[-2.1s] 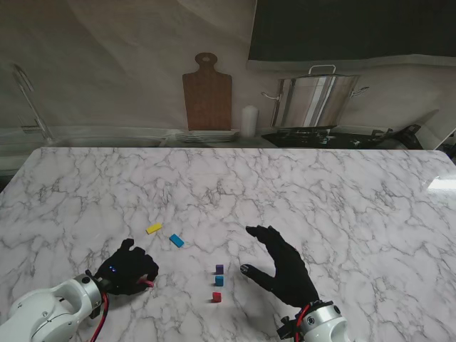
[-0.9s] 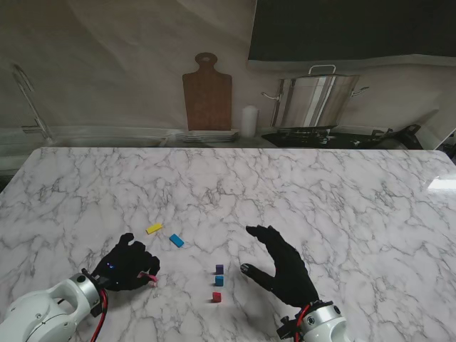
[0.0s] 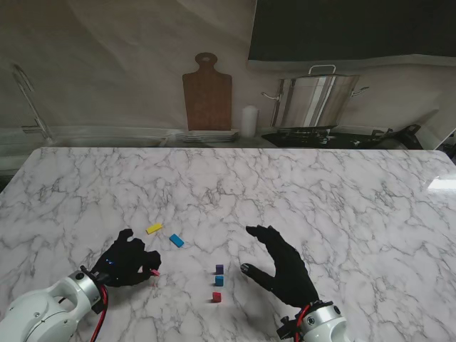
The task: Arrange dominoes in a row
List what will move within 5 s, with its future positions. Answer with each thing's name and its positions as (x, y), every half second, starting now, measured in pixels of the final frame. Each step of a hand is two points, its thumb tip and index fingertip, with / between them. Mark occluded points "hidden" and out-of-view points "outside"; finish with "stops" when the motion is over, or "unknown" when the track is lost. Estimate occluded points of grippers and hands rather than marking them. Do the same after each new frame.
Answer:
pink domino: (153, 272) (158, 266) (176, 258) (198, 248) (214, 249) (219, 250) (221, 252) (221, 256) stops
left robot hand: (150, 274)/(155, 269) (155, 269)/(159, 262) (172, 260)/(175, 252) (195, 250)/(197, 242) (210, 251)/(212, 243) (216, 252)/(217, 244) (218, 254)/(219, 246) (220, 258)/(220, 249) stops

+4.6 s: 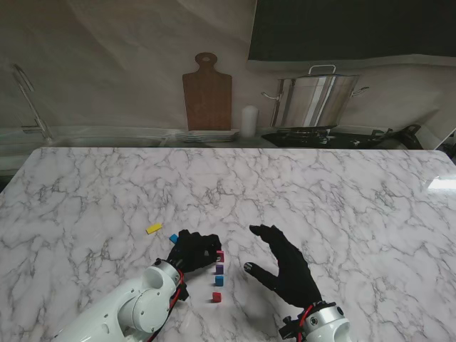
left robot hand: (218, 259)/(218, 249) (218, 259)/(218, 249) (218, 259)/(218, 249) (218, 259)/(218, 249) (218, 259)/(219, 250) (218, 260)/(219, 250) (217, 261)/(219, 251) (216, 262)/(218, 250) (208, 262)/(212, 248) (192, 258)/(199, 241) (171, 247)/(184, 232)

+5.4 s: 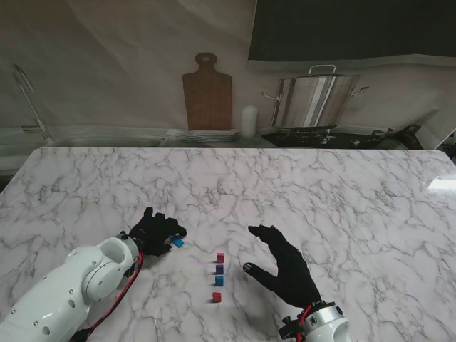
blue domino: (177, 241) (175, 242) (175, 242) (175, 242) (176, 242) (177, 241) (181, 240) (193, 239) (207, 239) (215, 242) (220, 243)
left robot hand: (170, 247)/(184, 233) (171, 248)/(181, 239) (172, 248)/(180, 239) (174, 247)/(180, 239) (175, 246)/(179, 238) (176, 244)/(179, 237) (179, 243)/(182, 235) (192, 242)/(194, 233) (206, 241)/(207, 233) (214, 244)/(214, 235) (219, 246)/(219, 237)

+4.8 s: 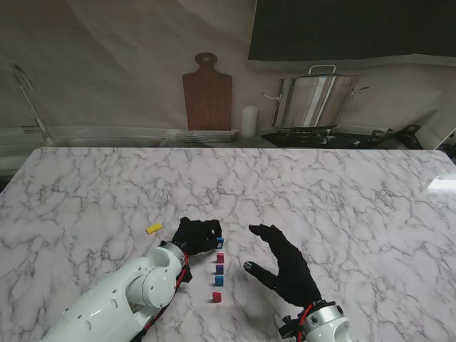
left robot hand: (219, 245)/(218, 237) (220, 246)/(219, 237) (221, 248)/(220, 238) (221, 248)/(221, 239) (217, 249)/(219, 239) (201, 248)/(204, 235) (170, 240)/(172, 225) (157, 233)/(156, 218) (156, 233)/(156, 220) (155, 233)/(157, 224) (156, 233)/(159, 223)

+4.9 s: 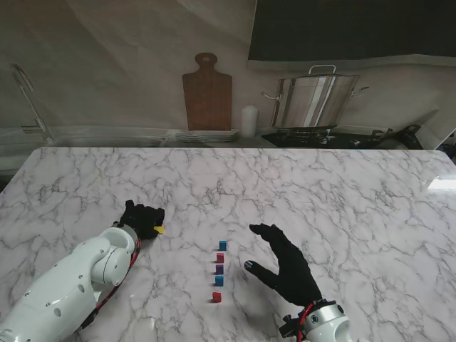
yellow domino: (156, 229) (159, 229) (159, 229) (160, 230) (161, 230) (163, 230) (163, 231) (163, 233) (173, 229) (190, 226) (206, 224)
left robot hand: (156, 233)/(159, 224) (156, 232)/(161, 220) (158, 233)/(159, 224) (162, 234)/(160, 225) (162, 234)/(163, 226) (163, 233)/(165, 226) (164, 234)/(165, 227) (164, 235)/(164, 229) (173, 232)/(174, 225) (190, 229)/(190, 221) (206, 227)/(206, 217)

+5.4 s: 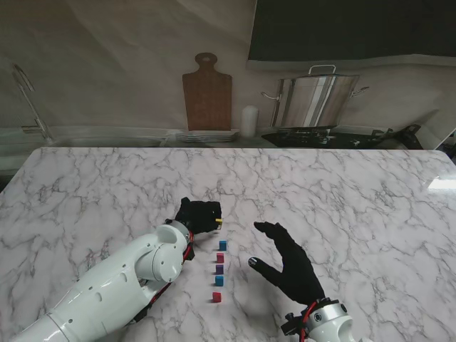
yellow domino: (218, 224) (224, 227) (226, 230) (225, 232) (224, 233) stops
left robot hand: (218, 227)/(218, 217) (225, 230)/(224, 221) (226, 233)/(226, 224) (225, 234)/(224, 226) (223, 235)/(223, 226) (222, 236)/(222, 227) stops

